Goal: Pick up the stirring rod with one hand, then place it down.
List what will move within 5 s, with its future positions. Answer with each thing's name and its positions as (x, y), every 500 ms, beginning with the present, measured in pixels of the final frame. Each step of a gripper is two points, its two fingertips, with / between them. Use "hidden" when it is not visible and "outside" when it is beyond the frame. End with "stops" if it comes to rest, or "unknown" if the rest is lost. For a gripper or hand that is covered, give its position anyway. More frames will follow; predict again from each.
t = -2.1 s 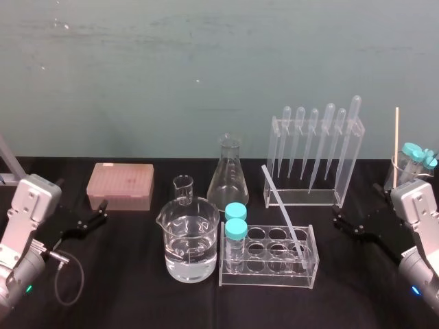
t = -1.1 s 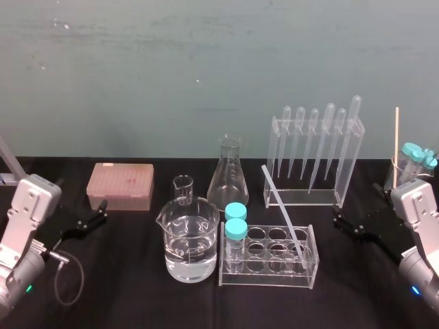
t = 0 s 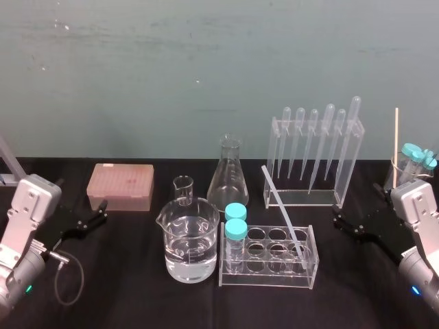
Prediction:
translucent white stirring rod: (284, 217) (284, 217) (284, 217) (284, 217) (284, 217) (284, 217) (284, 217) (285, 216) (285, 212) (288, 186) (297, 156)
right gripper: (335, 206)/(376, 185) (342, 186)/(386, 165) (320, 149)/(364, 126) (272, 163)/(308, 138) (251, 185)/(282, 162) (250, 195)/(280, 173) (252, 192)/(277, 175) (259, 187)/(272, 178) (265, 182)/(271, 178) (271, 156)/(277, 152) (283, 125)/(289, 120)

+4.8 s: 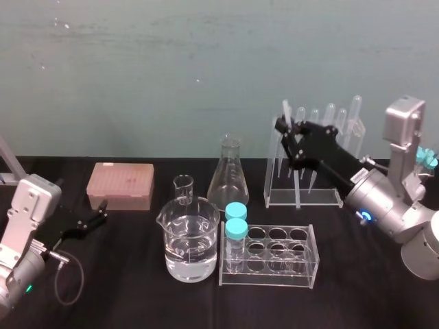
translucent white stirring rod: (293, 154) (303, 158) (311, 162) stops
right gripper: (278, 123)/(284, 119) (290, 128)/(296, 123) (299, 132)/(306, 126) stops

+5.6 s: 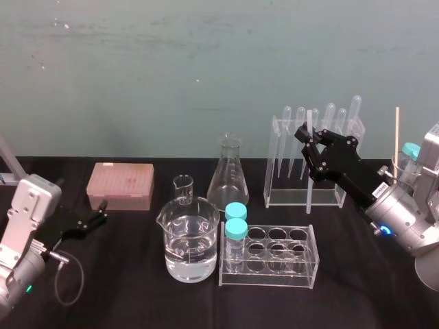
translucent white stirring rod: (310, 162) (310, 162) (312, 154) (302, 165) (294, 180) (286, 200) (283, 211) (283, 211) (285, 217) stops
right gripper: (298, 132)/(305, 126) (298, 132)/(305, 126) (300, 123)/(307, 117) (288, 135)/(295, 129) (279, 151)/(286, 145) (268, 173)/(274, 168) (261, 184)/(267, 180) (261, 184)/(267, 180) (256, 186)/(269, 174) (250, 193)/(271, 167) (248, 166)/(275, 136)

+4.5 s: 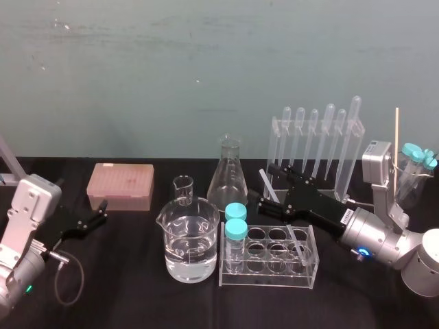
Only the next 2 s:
right gripper: (250, 193)/(271, 167) (248, 166)/(275, 136) (297, 158)/(334, 133) (300, 176)/(335, 154) (302, 182)/(335, 161)

